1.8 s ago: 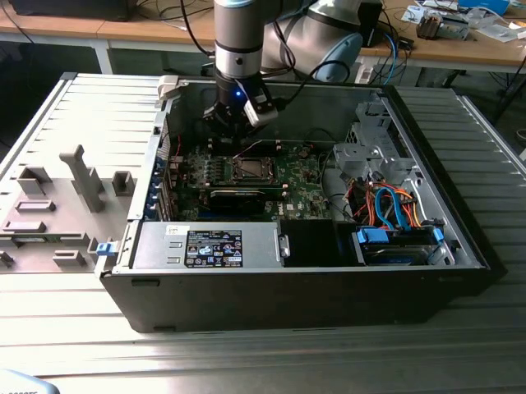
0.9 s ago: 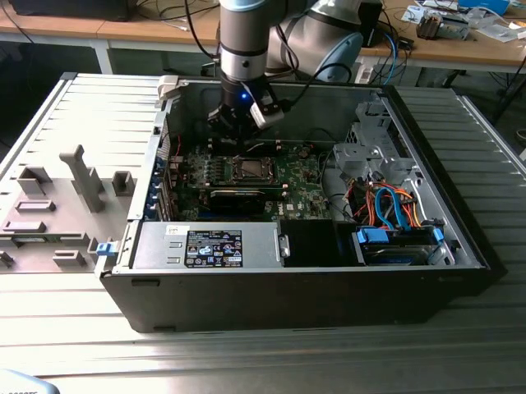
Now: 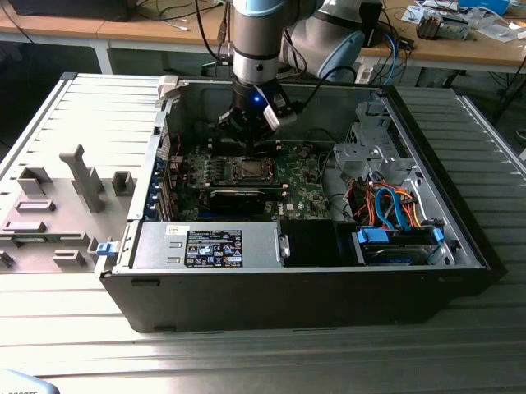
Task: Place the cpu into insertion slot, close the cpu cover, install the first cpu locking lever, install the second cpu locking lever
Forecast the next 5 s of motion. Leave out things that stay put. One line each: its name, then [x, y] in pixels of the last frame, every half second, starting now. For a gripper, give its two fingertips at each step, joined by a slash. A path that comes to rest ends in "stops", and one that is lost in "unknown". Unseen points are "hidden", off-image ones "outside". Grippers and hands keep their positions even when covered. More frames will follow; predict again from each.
gripper: [248, 155]/[247, 155] [252, 155]/[252, 155] [255, 156]/[255, 156] [257, 157]/[256, 157] [258, 158]/[257, 158] [258, 157]/[258, 157] [258, 155]/[258, 155] [258, 155]/[258, 155] [259, 161]/[259, 161] [259, 165]/[259, 165] [259, 167]/[259, 167]

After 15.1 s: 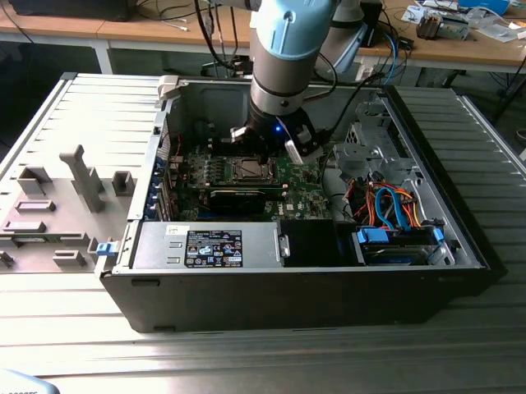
gripper: [263, 163]/[262, 163] [262, 169]/[261, 169] [254, 173]/[254, 173] [246, 176]/[245, 176] [237, 179]/[237, 179] [233, 180]/[233, 180] [232, 181]/[232, 181] stops

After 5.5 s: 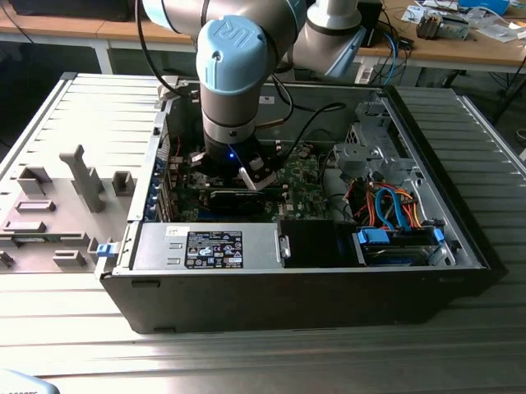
gripper: [228, 183]/[228, 183] [230, 180]/[229, 180] [234, 177]/[234, 177] [241, 174]/[240, 174] [246, 173]/[246, 173] [250, 172]/[250, 172] [252, 172]/[251, 172] [254, 173]/[253, 173] [254, 171]/[254, 171] [254, 168]/[254, 168] [255, 165]/[254, 165]

